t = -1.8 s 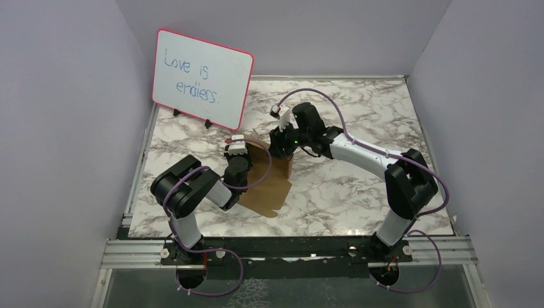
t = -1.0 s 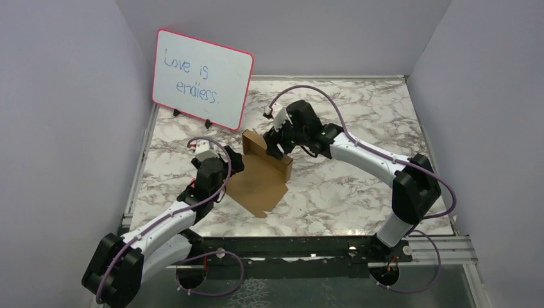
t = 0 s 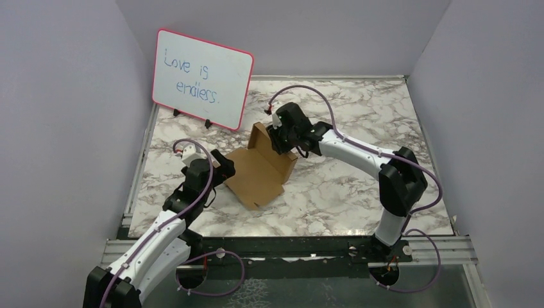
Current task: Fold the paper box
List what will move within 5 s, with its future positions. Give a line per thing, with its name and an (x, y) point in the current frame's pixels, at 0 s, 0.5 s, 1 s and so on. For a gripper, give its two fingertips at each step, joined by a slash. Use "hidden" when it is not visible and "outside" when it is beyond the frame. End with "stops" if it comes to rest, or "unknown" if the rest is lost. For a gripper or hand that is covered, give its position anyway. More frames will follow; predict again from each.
brown cardboard box: (261, 168) (268, 169) (274, 172) (278, 174) (277, 175) (277, 173) (277, 172) (282, 167) (294, 157) (307, 146) (303, 144)
robot's left gripper: (212, 172)/(231, 161) (214, 165)/(233, 156) (224, 161)/(243, 153) (232, 156)/(252, 149) (252, 136)/(269, 134) (255, 128)/(269, 128) (245, 146)/(260, 146) (260, 137)/(262, 138) (269, 126)/(271, 126) (255, 132)/(271, 137) (250, 124)/(271, 128)
robot's right gripper: (274, 147)/(281, 143) (290, 166)/(297, 165) (287, 167)/(300, 165) (295, 178)/(307, 177) (292, 179)/(303, 181) (292, 173)/(304, 175) (293, 175)/(305, 177) (299, 170)/(314, 171) (309, 164)/(328, 163) (310, 178)/(325, 181) (292, 181)/(304, 184)

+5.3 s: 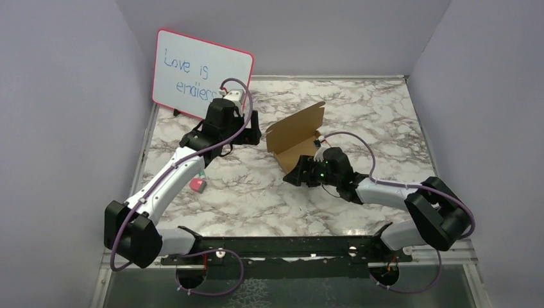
brown cardboard box: (300, 142) (300, 142) (300, 142) (290, 144) (282, 146) stops
robot's left gripper: (236, 131)/(260, 133) (227, 152)/(250, 150) (234, 160)/(254, 156) (234, 161)/(255, 157) (232, 157)/(253, 154) (223, 127)/(246, 127) (227, 112)/(246, 121) (243, 102)/(253, 115) (249, 108)/(253, 114) (252, 109)/(253, 112) (255, 111)/(255, 111)
robot's right gripper: (285, 177)/(298, 177) (321, 149)/(336, 151) (325, 142)/(334, 145) (313, 159)/(321, 160) (295, 173)/(305, 172) (302, 145)/(316, 142) (311, 132)/(327, 123) (313, 133)/(320, 125) (314, 126)/(317, 122) (313, 126)/(314, 124) (314, 125)/(314, 125)

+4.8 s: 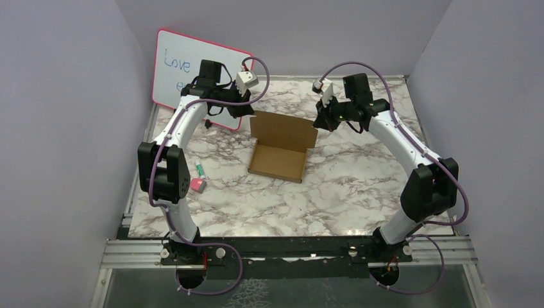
robot's left gripper: (254, 111)/(254, 111) (257, 113)/(257, 113) (260, 118)/(260, 118) (256, 119)/(256, 119) (255, 120)/(255, 120) (255, 119)/(255, 119) (256, 120)/(256, 120) (239, 111)/(246, 110) (222, 109)/(238, 113) (228, 118)/(240, 125) (234, 115)/(242, 124)
robot's right gripper: (314, 125)/(314, 125) (315, 123)/(315, 123) (317, 124)/(317, 124) (315, 125)/(315, 125) (312, 127)/(312, 127) (312, 122)/(313, 122) (311, 118)/(312, 118) (312, 114)/(318, 113) (317, 116)/(329, 109) (305, 129)/(312, 120) (299, 119)/(304, 110)

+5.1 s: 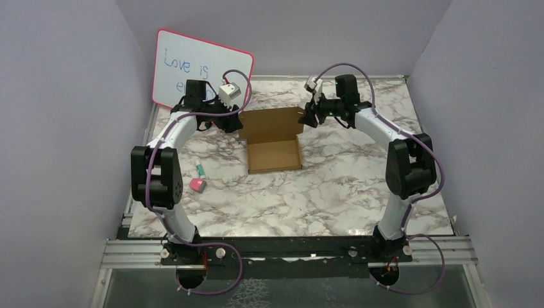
robot's left gripper: (235, 118)/(242, 125) (239, 121)/(241, 123) (243, 123)/(243, 123) (245, 124)/(245, 124) (245, 125)/(247, 127) (246, 130)/(248, 132) (248, 131)/(248, 131) (250, 129)/(250, 129) (252, 131)/(252, 131) (253, 132)/(253, 132) (255, 133)/(256, 133)
robot's right gripper: (299, 121)/(303, 113) (299, 120)/(299, 118) (300, 121)/(301, 121) (302, 122)/(303, 122) (303, 127)/(305, 124) (303, 134)/(304, 132) stops

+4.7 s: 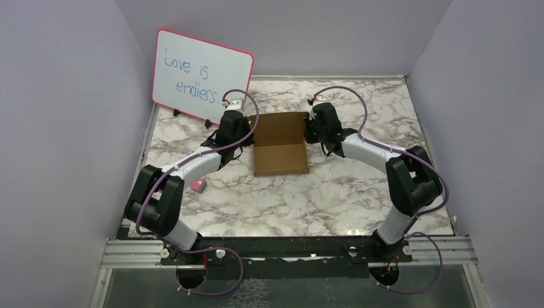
robot's left gripper: (253, 134)/(253, 134) (255, 135)/(256, 134) (251, 138)/(256, 138) (253, 140)/(254, 140) (256, 141)/(256, 141) (254, 140)/(254, 140) (256, 143)/(257, 142) (256, 149)/(257, 148) (259, 157)/(262, 157) (242, 150)/(253, 149) (226, 121)/(240, 121)
robot's right gripper: (304, 134)/(305, 134) (306, 133)/(307, 133) (306, 134)/(307, 134) (305, 134)/(306, 134) (306, 137)/(307, 137) (304, 141)/(305, 141) (304, 143)/(305, 143) (304, 146)/(305, 146) (301, 154)/(304, 154) (297, 157)/(315, 156) (311, 128)/(330, 120)

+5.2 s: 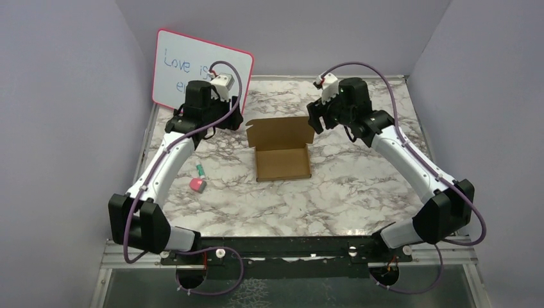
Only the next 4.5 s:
brown cardboard box: (281, 148) (281, 148) (281, 148) (282, 149) (282, 149) (280, 144) (281, 136) (286, 136) (287, 140) (289, 143)
robot's left gripper: (229, 115)/(243, 119) (243, 120)/(252, 127) (250, 125)/(254, 129) (253, 131)/(253, 131) (253, 131)/(253, 131) (254, 122)/(254, 122) (256, 116)/(256, 116) (261, 119)/(261, 119) (262, 128)/(262, 128) (265, 130)/(265, 130)
robot's right gripper: (309, 122)/(325, 111) (312, 131)/(318, 123) (310, 127)/(314, 120) (309, 128)/(311, 126) (309, 128)/(309, 127) (308, 127)/(308, 127) (309, 119)/(309, 119) (312, 117)/(313, 117) (314, 125)/(314, 125) (313, 126)/(314, 126)

